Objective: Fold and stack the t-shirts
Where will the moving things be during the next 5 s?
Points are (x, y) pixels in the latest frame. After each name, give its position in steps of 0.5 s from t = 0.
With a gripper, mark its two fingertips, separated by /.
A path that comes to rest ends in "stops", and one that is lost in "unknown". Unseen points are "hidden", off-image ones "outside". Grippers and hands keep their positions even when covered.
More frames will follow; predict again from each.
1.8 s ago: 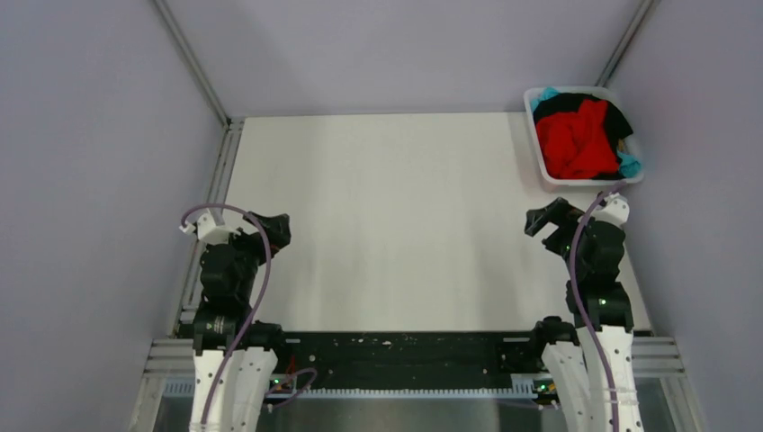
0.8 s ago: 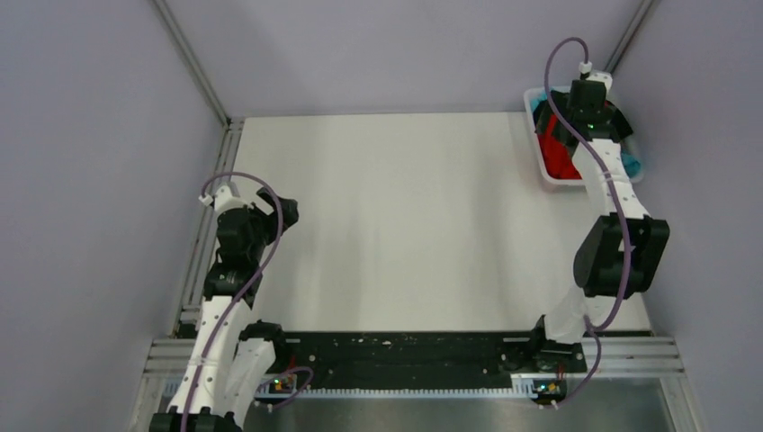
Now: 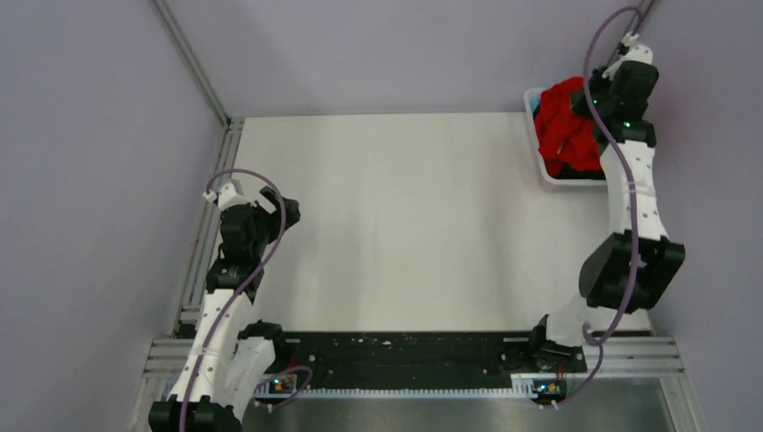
red t-shirt: (572, 126) (471, 161) (411, 202) (415, 235) (416, 234) (416, 234) (415, 226) (408, 206) (401, 175) (411, 181) (408, 127)
robot's left gripper: (269, 220)/(294, 202) (272, 217)/(297, 200) (277, 225)/(300, 205) (310, 243)/(334, 224) (334, 252)/(359, 244) (353, 244)/(353, 244) (344, 244)/(344, 244) (322, 197)/(322, 197) (270, 135)/(270, 135) (213, 103)/(213, 103) (266, 54)/(266, 54)
robot's right gripper: (573, 96)/(574, 97) (496, 52)/(497, 52) (433, 156)/(438, 155) (457, 190)/(492, 194) (406, 255)/(439, 241) (378, 296)/(407, 280) (406, 289)/(406, 289) (479, 217)/(479, 217) (521, 136)/(522, 136) (547, 87)/(548, 86) (515, 39)/(516, 39)

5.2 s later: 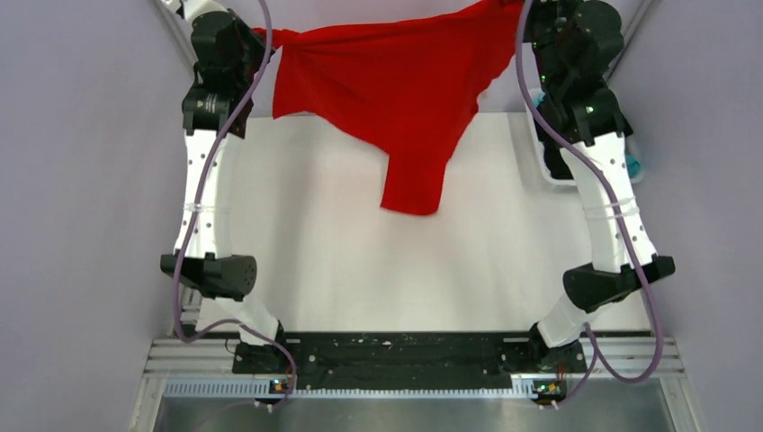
red t-shirt: (403, 87) (406, 127) (404, 191) (404, 191) (404, 191) (404, 191) (404, 191) (405, 195) (405, 196) (400, 204) (395, 206)
robot's left gripper: (256, 37)/(256, 37) (297, 176)/(298, 175) (304, 247)/(328, 225) (354, 232)/(380, 218) (349, 235)/(374, 219) (348, 235)/(373, 219) (348, 235)/(373, 219) (347, 235)/(372, 219) (344, 236)/(370, 220) (314, 239)/(338, 220) (291, 202)/(315, 181)
robot's right gripper: outside (495, 165)/(496, 165) (484, 236)/(517, 243) (435, 244)/(464, 245) (469, 259)/(503, 268) (458, 241)/(488, 246) (435, 260)/(464, 261) (426, 310)/(450, 301) (428, 263)/(458, 262) (442, 283)/(471, 287) (457, 300)/(486, 306)

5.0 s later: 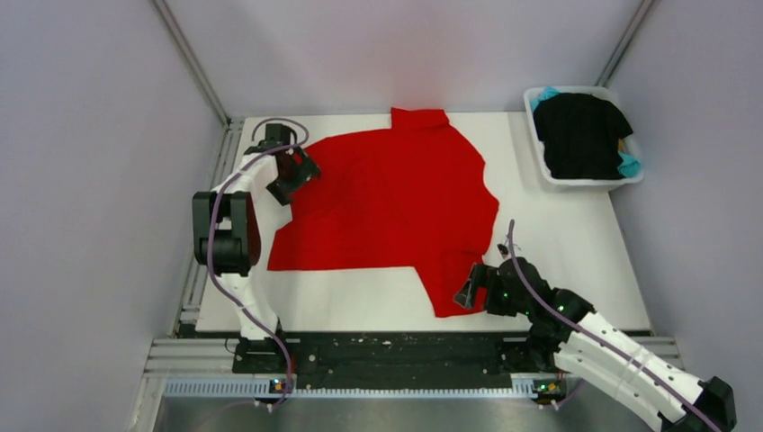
red t-shirt: (395, 206) (393, 208) (393, 209) (393, 219) (390, 223) (391, 223) (402, 220) (409, 218) stops
robot's left gripper: (295, 200)/(318, 180) (331, 218)/(356, 201) (345, 242)/(371, 227) (340, 278)/(370, 266) (329, 227)/(358, 212) (301, 219)/(323, 198) (312, 202)/(333, 181) (327, 194)/(349, 175) (282, 245)/(306, 222) (275, 286)/(294, 261) (283, 263)/(288, 257)
robot's right gripper: (456, 297)/(485, 302) (437, 234)/(470, 237) (432, 268)/(460, 271) (444, 329)/(471, 329) (430, 233)/(463, 235) (434, 181)/(461, 186) (466, 184)/(490, 196) (480, 192)/(508, 206) (470, 203)/(502, 209) (469, 206)/(502, 212) (471, 210)/(503, 216)

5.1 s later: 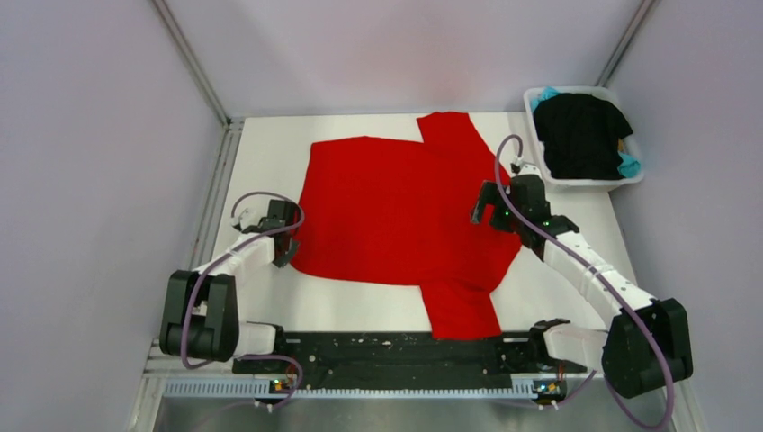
red t-shirt: (409, 218) (409, 218) (409, 218) (409, 218) (409, 218) (411, 219) (412, 223) (412, 215) (412, 204) (411, 198) (410, 195)
robot's left gripper: (284, 259)/(287, 256) (288, 254)/(288, 254) (292, 257)/(292, 257) (292, 257)/(292, 257) (293, 258)/(293, 258) (293, 269)/(293, 269) (291, 275)/(291, 275) (293, 256)/(293, 256) (296, 225)/(296, 225) (296, 214)/(296, 214) (292, 213)/(296, 207)
robot's right gripper: (472, 212)/(505, 219) (447, 254)/(480, 249) (449, 332)/(473, 321) (466, 336)/(478, 333) (465, 323)/(471, 321) (465, 333)/(466, 333) (467, 340)/(467, 340) (469, 273)/(469, 273) (486, 226)/(486, 226) (479, 203)/(480, 203) (475, 190)/(476, 190)

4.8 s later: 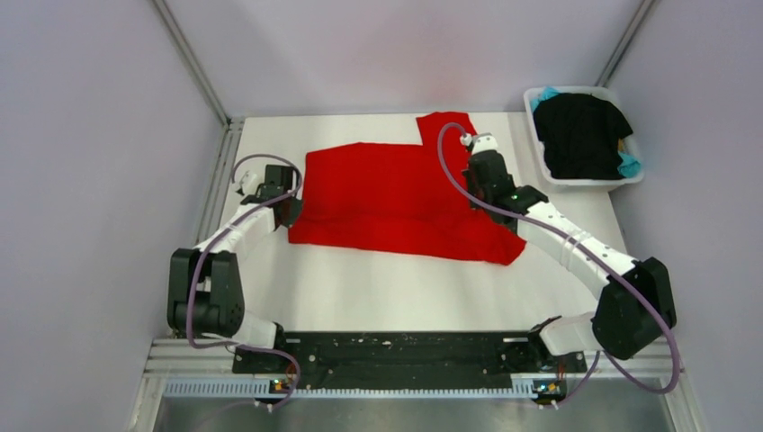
red t-shirt: (410, 196) (410, 195) (410, 195) (410, 196) (408, 206) (403, 221) (401, 228) (401, 228) (404, 235) (409, 247) (409, 248)
robot's left gripper: (294, 212)/(294, 212) (281, 218)/(299, 192) (295, 221)/(316, 197) (313, 226)/(335, 205) (309, 249)/(331, 227) (307, 277)/(329, 254) (298, 291)/(322, 267) (316, 259)/(338, 237) (323, 260)/(345, 240) (323, 277)/(346, 256) (298, 229)/(322, 206)
robot's right gripper: (478, 191)/(479, 191) (465, 174)/(470, 173) (451, 200)/(485, 196) (452, 228)/(484, 230) (460, 250)/(490, 254) (466, 276)/(495, 285) (468, 263)/(497, 273) (447, 242)/(476, 249) (465, 268)/(494, 279) (467, 290)/(498, 301) (455, 239)/(487, 247)

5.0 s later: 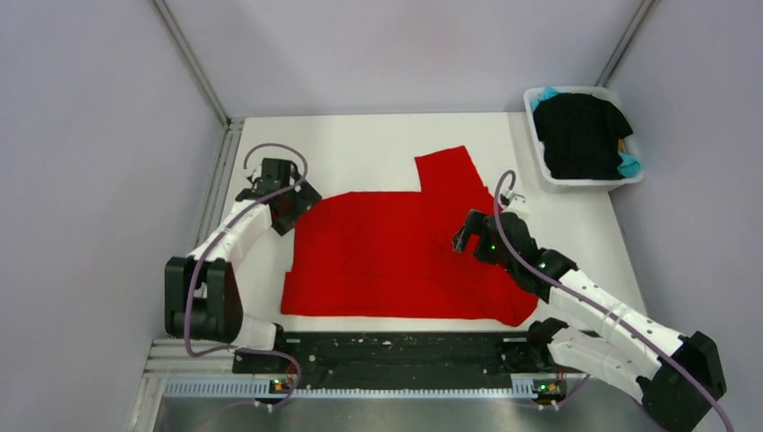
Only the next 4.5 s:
red t-shirt: (409, 248) (409, 248) (409, 248) (409, 248) (409, 248) (409, 249) (409, 250) (409, 251) (410, 254) (409, 265)
robot's left gripper: (293, 225)/(317, 202) (289, 209)/(310, 191) (305, 207)/(313, 200) (310, 206)/(310, 206) (310, 203)/(310, 203) (308, 207)/(308, 207) (307, 208)/(307, 208) (308, 207)/(308, 207) (310, 212)/(310, 212) (307, 225)/(307, 225)
robot's right gripper: (454, 238)/(486, 246) (454, 238)/(487, 244) (452, 236)/(486, 241) (455, 240)/(489, 245) (452, 179)/(484, 185) (436, 148)/(462, 151) (443, 150)/(458, 152) (455, 160)/(456, 160) (464, 168)/(465, 168) (479, 199)/(480, 199)

